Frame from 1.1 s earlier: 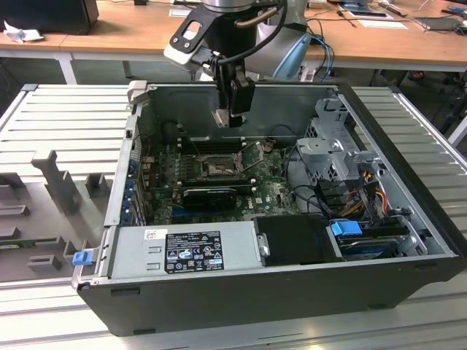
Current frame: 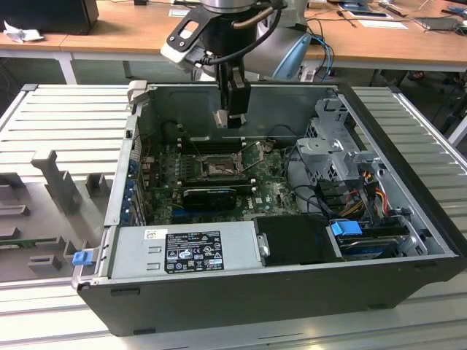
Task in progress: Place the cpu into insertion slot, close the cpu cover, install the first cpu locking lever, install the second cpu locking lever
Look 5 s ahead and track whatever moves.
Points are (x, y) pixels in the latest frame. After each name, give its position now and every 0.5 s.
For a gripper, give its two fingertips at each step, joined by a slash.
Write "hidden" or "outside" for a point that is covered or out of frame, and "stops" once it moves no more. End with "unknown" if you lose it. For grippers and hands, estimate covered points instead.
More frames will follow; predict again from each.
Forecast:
square silver CPU chip: (230, 119) (230, 120) (230, 123) (229, 127) (228, 129) (227, 132) (227, 135) (226, 138) (225, 140) (225, 143) (225, 146)
gripper: (233, 128)/(228, 113) (233, 129)/(229, 113) (232, 132)/(229, 116) (231, 136)/(228, 121) (230, 139)/(227, 123) (229, 142)/(226, 126) (228, 145)/(226, 129) (223, 148)/(221, 132) (224, 151)/(222, 135) (227, 153)/(224, 137) (226, 158)/(224, 142)

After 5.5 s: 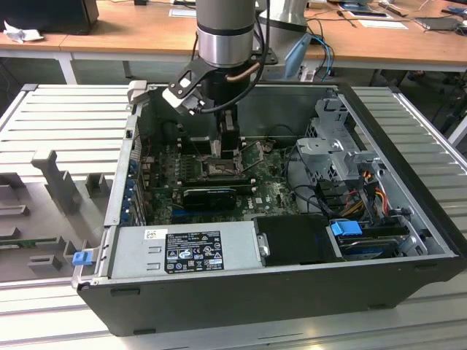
square silver CPU chip: (225, 149) (228, 149) (228, 150) (228, 154) (228, 156) (228, 156) (228, 156) (227, 157) (225, 158) (224, 160) (223, 161)
gripper: (226, 159)/(224, 143) (229, 158)/(227, 142) (230, 159)/(227, 143) (229, 163)/(227, 147) (229, 165)/(226, 149) (229, 166)/(226, 150) (229, 165)/(226, 150) (228, 165)/(225, 149) (226, 167)/(224, 151) (223, 169)/(221, 154) (222, 171)/(220, 156)

